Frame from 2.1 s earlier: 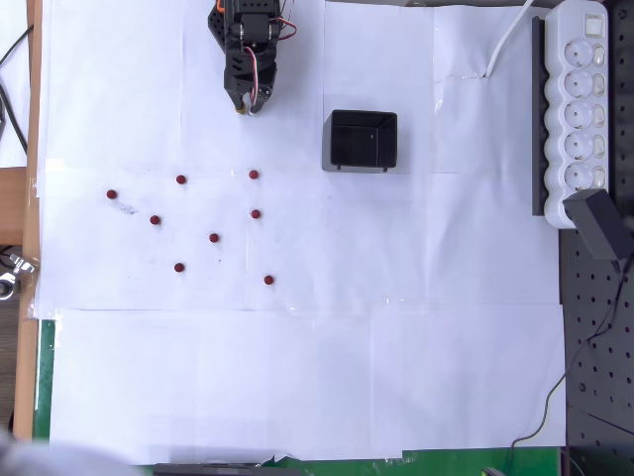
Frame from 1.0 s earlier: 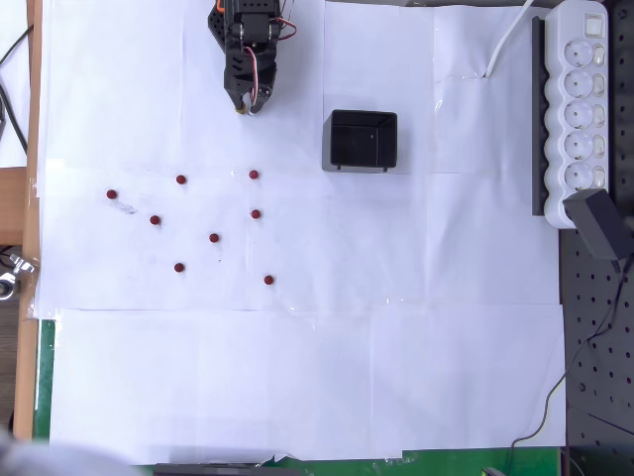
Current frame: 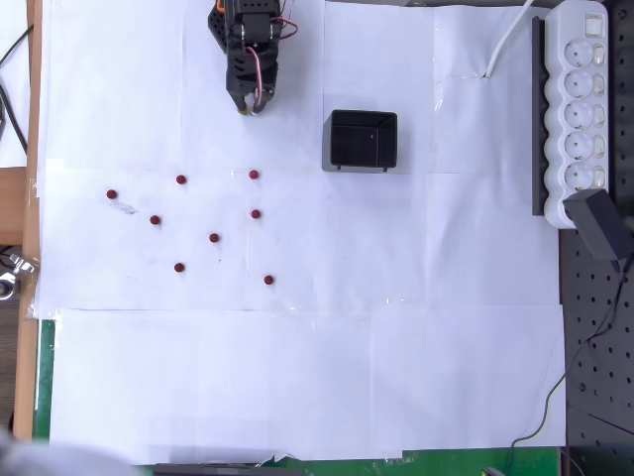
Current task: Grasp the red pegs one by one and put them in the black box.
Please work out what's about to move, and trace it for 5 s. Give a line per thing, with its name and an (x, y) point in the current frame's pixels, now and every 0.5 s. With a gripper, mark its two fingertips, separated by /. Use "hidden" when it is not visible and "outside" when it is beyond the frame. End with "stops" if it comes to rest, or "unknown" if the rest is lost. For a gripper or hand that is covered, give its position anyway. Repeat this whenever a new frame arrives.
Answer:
red peg: (254, 175) (254, 175) (254, 175) (254, 175) (254, 175) (254, 175) (253, 175) (253, 177) (252, 178) (254, 176) (337, 133)
black robot gripper: (245, 112)/(255, 112) (244, 128)/(259, 128) (243, 145)/(264, 143) (242, 159)/(267, 157) (243, 165)/(268, 163) (244, 169)/(269, 167) (244, 172)/(267, 170) (244, 175)/(264, 173) (245, 177)/(261, 175) (248, 175)/(261, 175) (330, 132)/(344, 132)

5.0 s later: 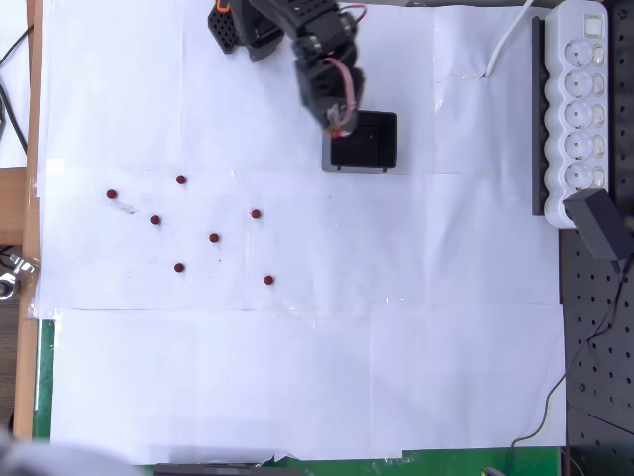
red peg: (337, 133) (363, 150) (373, 152) stops
red peg: (181, 179) (181, 179) (181, 179) (181, 179) (181, 179) (181, 179) (181, 180) (181, 181) (231, 170) (293, 156) (355, 142)
black robot gripper: (330, 132)/(344, 132) (354, 148)/(371, 149) (328, 151)/(358, 156) (228, 139)/(258, 143) (189, 154)/(216, 163) (180, 168)/(205, 179) (177, 172)/(197, 182) (173, 177)/(190, 184) (222, 166)/(238, 172) (283, 153)/(300, 157) (345, 139)/(363, 142)

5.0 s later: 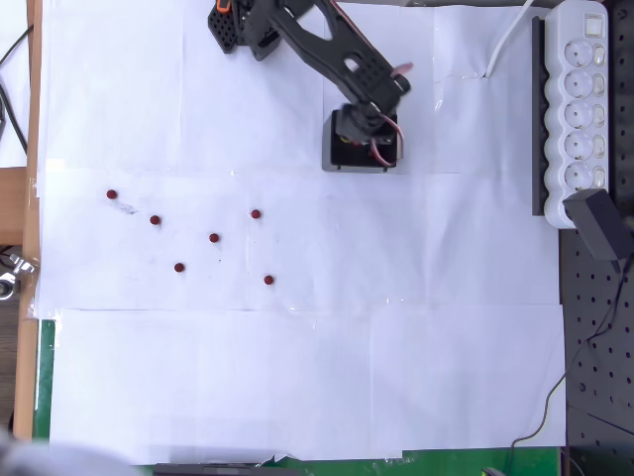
red peg: (355, 142) (360, 149) (365, 156) (364, 153) (360, 146) (357, 140) (356, 136) (355, 131) stops
red peg: (256, 214) (256, 214) (256, 214) (256, 214) (256, 214) (256, 214) (254, 214) (252, 213) (261, 198) (313, 156) (365, 134)
black robot gripper: (345, 139)/(363, 142) (311, 142)/(338, 145) (278, 146)/(313, 147) (264, 164)/(300, 164) (255, 185)/(290, 185) (246, 206)/(279, 205) (245, 210)/(272, 209) (245, 213)/(264, 212) (254, 200)/(269, 199) (306, 156)/(321, 157) (355, 134)/(372, 135)

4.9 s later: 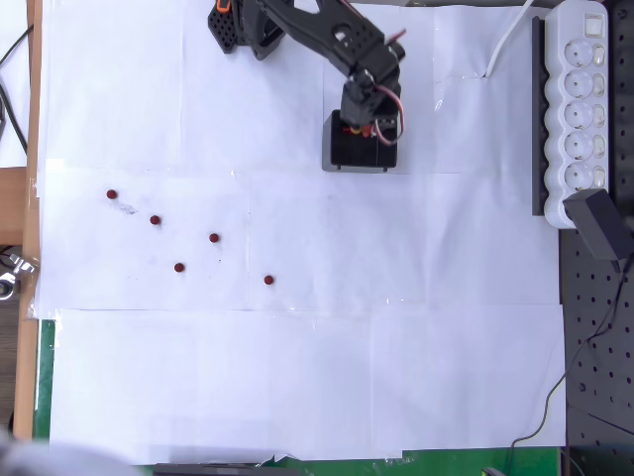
red peg: (367, 130) (358, 147) (352, 146) stops
red peg: (214, 238) (214, 238) (214, 238) (214, 238) (214, 238) (214, 238) (214, 238) (214, 238) (214, 238) (210, 237) (253, 210)
black robot gripper: (357, 130)/(373, 131) (349, 146)/(373, 147) (323, 155)/(373, 157) (232, 175)/(278, 182) (210, 199)/(254, 207) (204, 220)/(242, 226) (201, 233)/(239, 237) (202, 236)/(236, 240) (202, 238)/(228, 242) (201, 237)/(218, 239) (246, 209)/(261, 210)

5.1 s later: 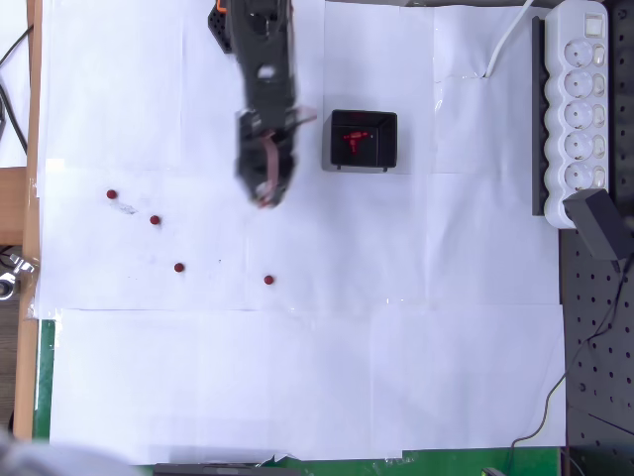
red peg: (265, 203) (352, 145) hidden hidden (352, 127) stops
black robot gripper: (258, 202)/(272, 203) (343, 144)/(360, 145) (347, 142)/(385, 146) (286, 153)/(337, 161) (198, 169)/(249, 182) (157, 188)/(199, 206) (144, 204)/(179, 220) (139, 210)/(174, 226) (137, 213)/(170, 230) stops

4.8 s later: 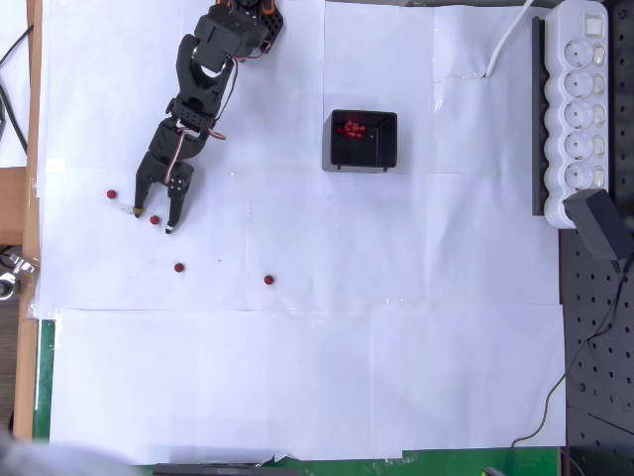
red peg: (155, 220) (155, 220) (158, 222) (178, 220) (212, 208) (355, 133) (353, 146) (351, 143) (349, 140) stops
black robot gripper: (138, 214)/(168, 232) (142, 218)/(174, 235) (150, 221)/(176, 234) (171, 218)/(187, 226) (205, 206)/(220, 209) (345, 130)/(363, 133) (353, 142)/(393, 145) (264, 148)/(298, 159) (175, 155)/(203, 172) (116, 167)/(139, 188) (107, 182)/(127, 202)

